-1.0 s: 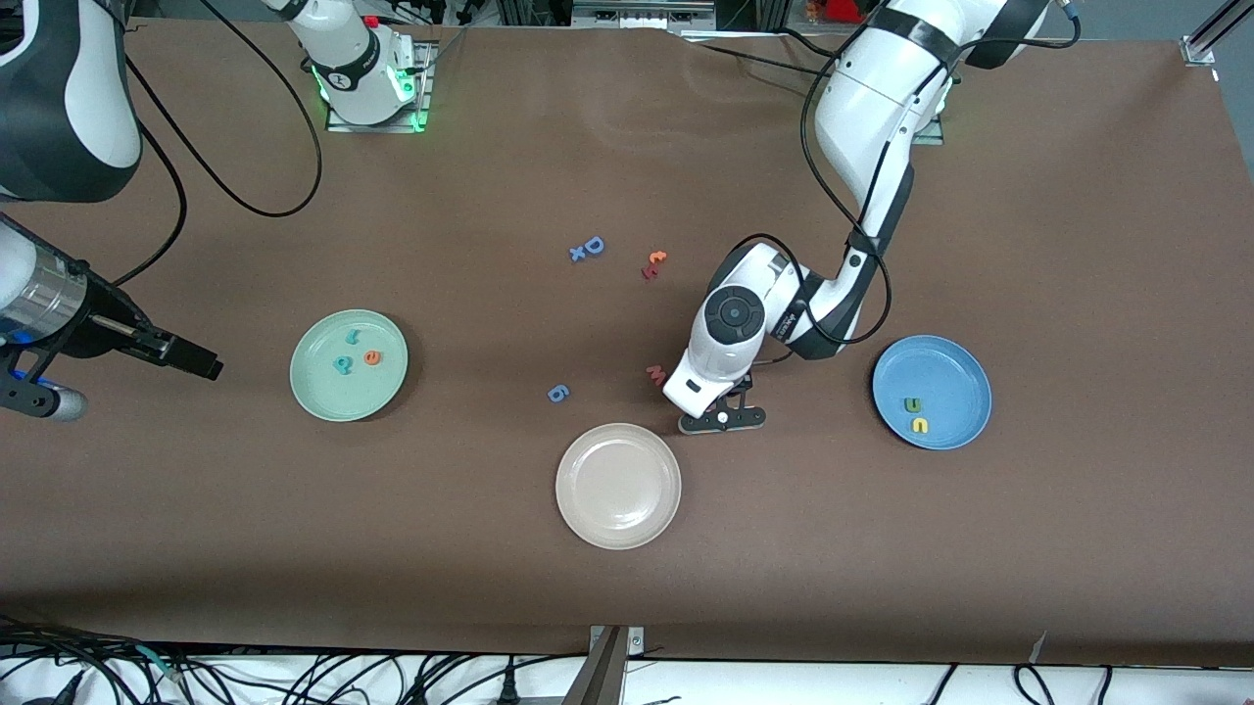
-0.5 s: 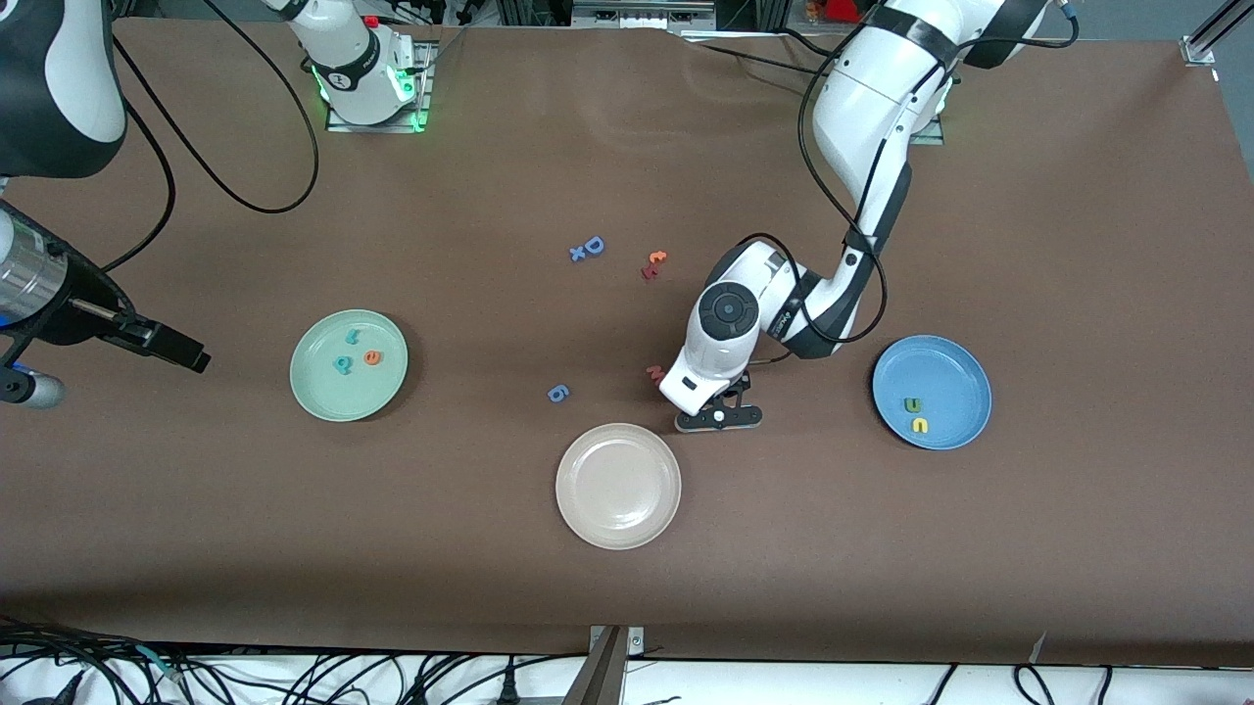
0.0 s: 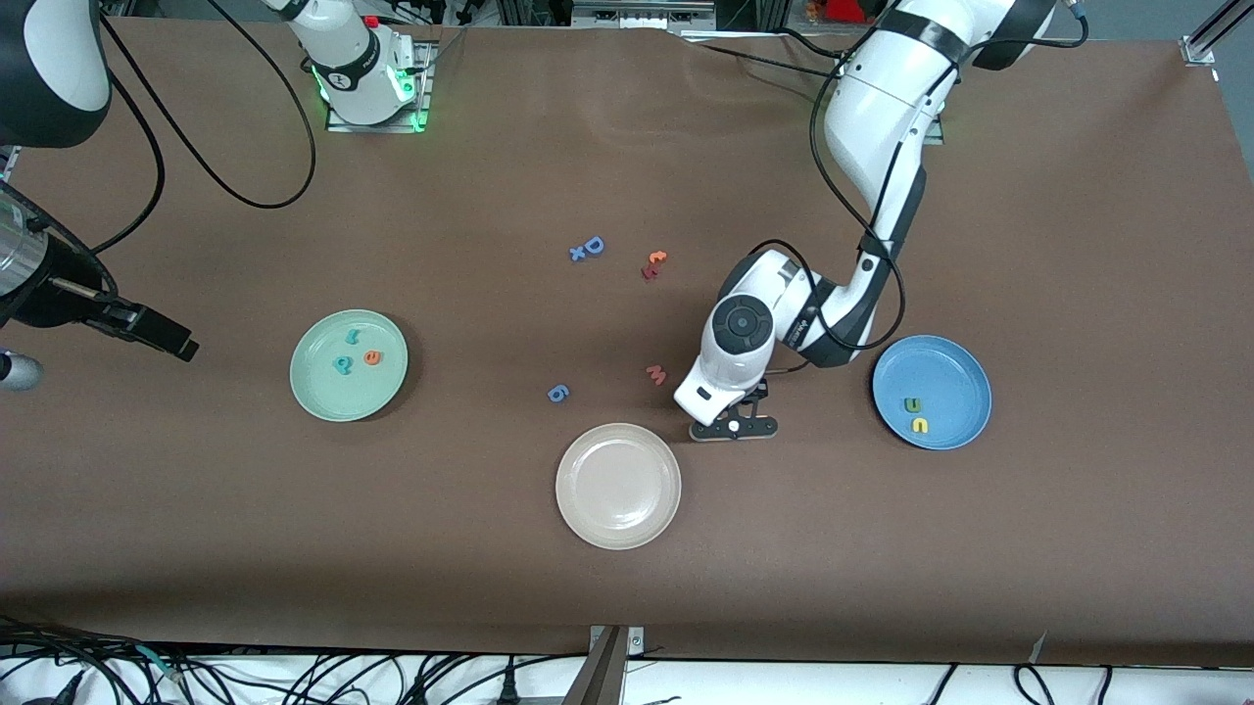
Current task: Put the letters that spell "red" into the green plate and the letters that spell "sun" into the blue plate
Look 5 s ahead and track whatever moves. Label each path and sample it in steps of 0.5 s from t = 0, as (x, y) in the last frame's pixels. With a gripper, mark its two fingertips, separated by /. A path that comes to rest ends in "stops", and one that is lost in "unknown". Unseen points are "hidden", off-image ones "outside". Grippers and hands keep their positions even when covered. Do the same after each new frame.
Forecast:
robot's left gripper: (716, 399)/(728, 398) (779, 408)/(793, 408) (868, 400)/(881, 403) (913, 387)/(926, 390) (925, 389)/(955, 398) (921, 400)/(978, 417) (941, 389)/(1004, 407) (1003, 334)/(1077, 350) (1057, 270)/(1142, 283) stops

